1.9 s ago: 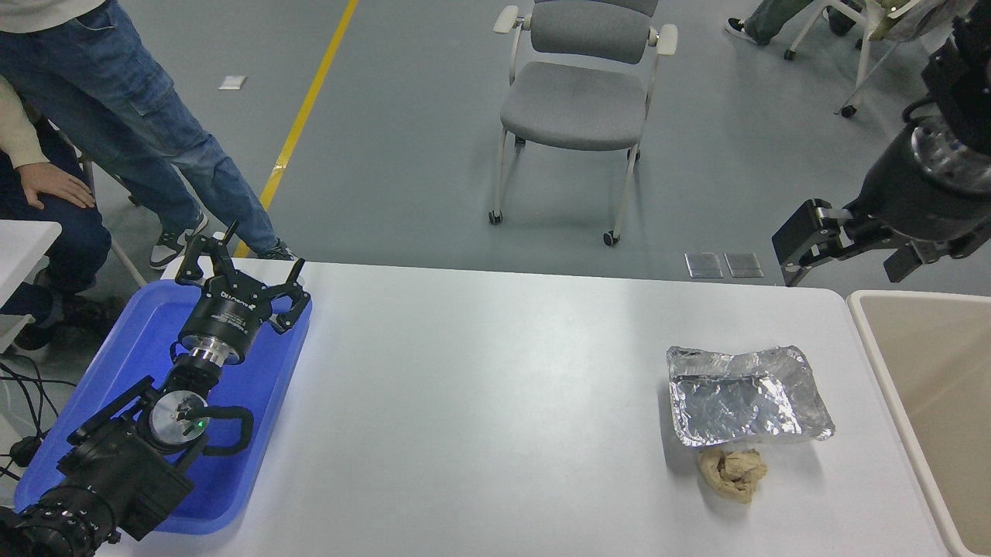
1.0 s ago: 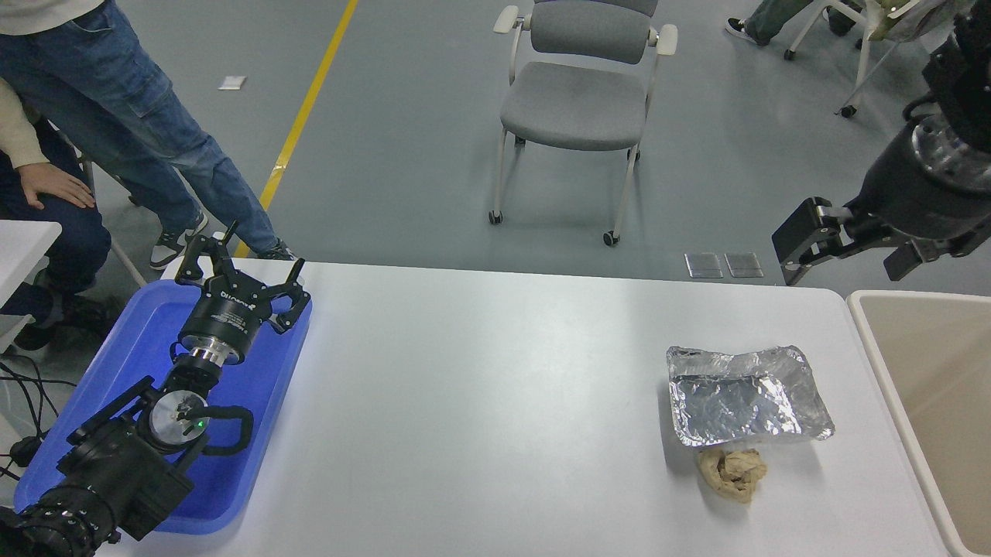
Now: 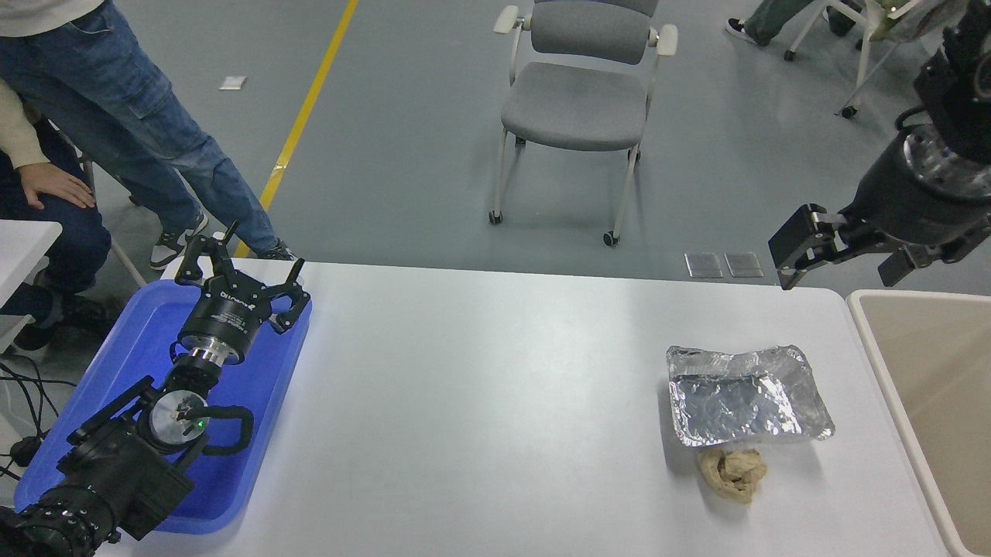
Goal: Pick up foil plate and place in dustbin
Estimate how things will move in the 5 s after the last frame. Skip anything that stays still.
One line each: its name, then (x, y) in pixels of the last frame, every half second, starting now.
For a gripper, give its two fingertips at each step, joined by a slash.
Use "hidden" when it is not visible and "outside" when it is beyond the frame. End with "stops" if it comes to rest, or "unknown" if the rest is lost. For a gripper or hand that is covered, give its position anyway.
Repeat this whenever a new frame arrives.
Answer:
aluminium foil plate: (748, 396) (748, 396) (748, 396) (748, 396) (748, 396) (748, 396) (745, 396) (731, 399) (732, 379) (744, 360) (785, 282)
robot's right gripper: (792, 278)/(887, 275) (795, 291)/(880, 286) (796, 340)/(870, 329) (801, 380)/(869, 376) (795, 392)/(859, 394) (794, 402)/(851, 405) (797, 408)/(807, 409) (790, 434)/(790, 434) (796, 415)/(796, 415) (827, 393)/(827, 393) (877, 313)/(877, 313)

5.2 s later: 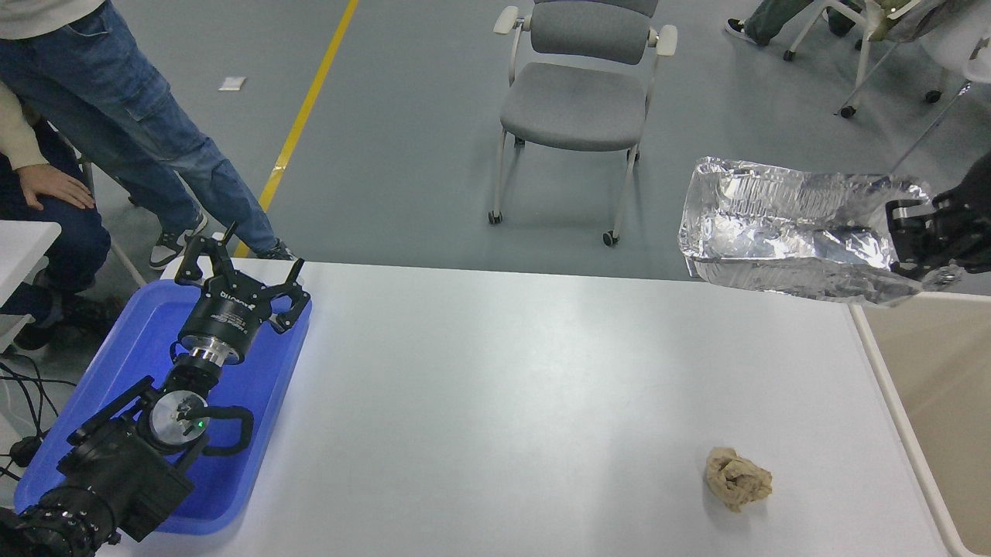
aluminium foil plate: (808, 232) (889, 231) (969, 278) (989, 334) hidden hidden (989, 345) (989, 357) (989, 362) hidden hidden
robot's right gripper: (905, 275)/(905, 275) outside outside outside outside outside outside outside outside outside (987, 416)/outside

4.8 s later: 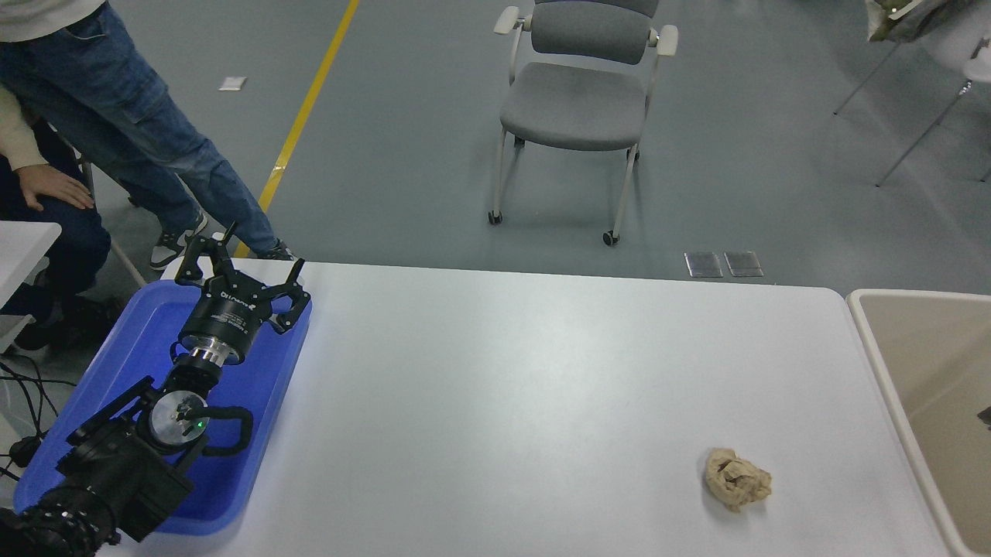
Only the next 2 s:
robot's right gripper: outside (946, 398)/outside (884, 331)/(971, 363) (810, 222)/(901, 232) (747, 190)/(839, 186)

